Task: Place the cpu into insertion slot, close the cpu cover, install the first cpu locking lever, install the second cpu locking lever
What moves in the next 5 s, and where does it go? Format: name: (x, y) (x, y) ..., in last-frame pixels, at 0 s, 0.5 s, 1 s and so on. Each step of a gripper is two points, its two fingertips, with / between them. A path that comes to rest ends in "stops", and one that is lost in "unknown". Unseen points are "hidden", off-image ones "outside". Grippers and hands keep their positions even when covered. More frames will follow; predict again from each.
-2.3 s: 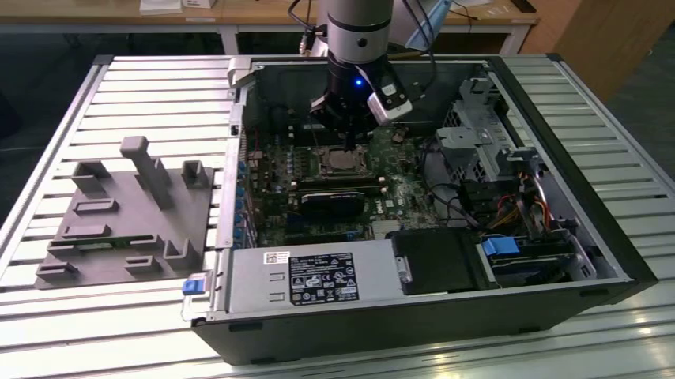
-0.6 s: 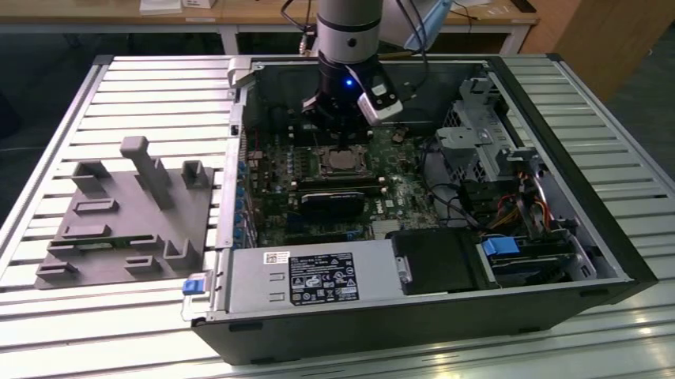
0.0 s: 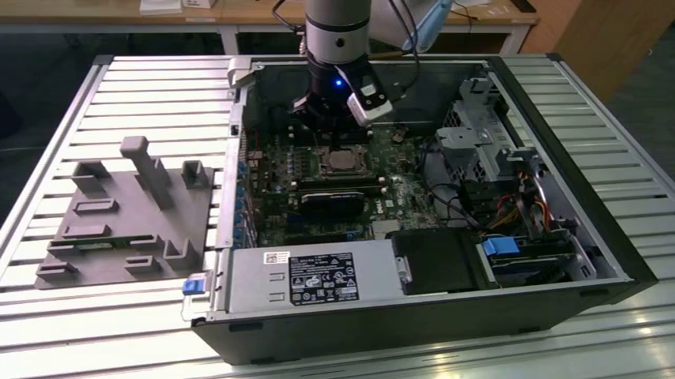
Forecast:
gripper: (335, 152)/(334, 152) (328, 152)/(327, 152) (320, 152)/(320, 152) (313, 152)/(312, 152) (310, 149)/(310, 149) (307, 144)/(307, 144) (305, 138)/(305, 138) (304, 133)/(304, 133) (304, 132)/(304, 132) (307, 132)/(307, 132) (313, 132)/(313, 132)

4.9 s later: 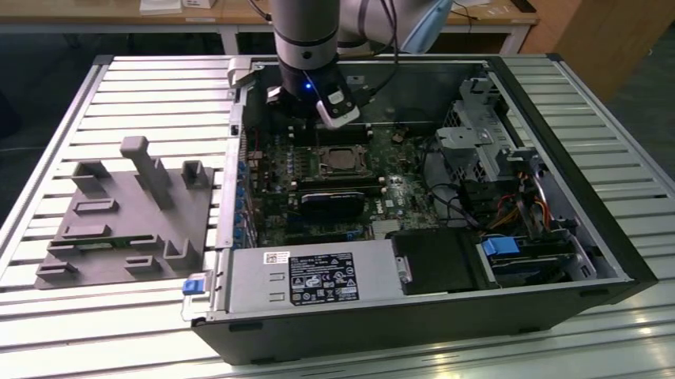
thin metal CPU locking lever: (316, 135) (322, 134) (331, 137) stops
gripper: (312, 132)/(311, 132) (318, 132)/(318, 132) (324, 132)/(324, 132) (325, 132)/(325, 132) (326, 132)/(326, 132) (331, 132)/(331, 132) (338, 131)/(338, 131) (342, 131)/(341, 131) (342, 133)/(341, 133) stops

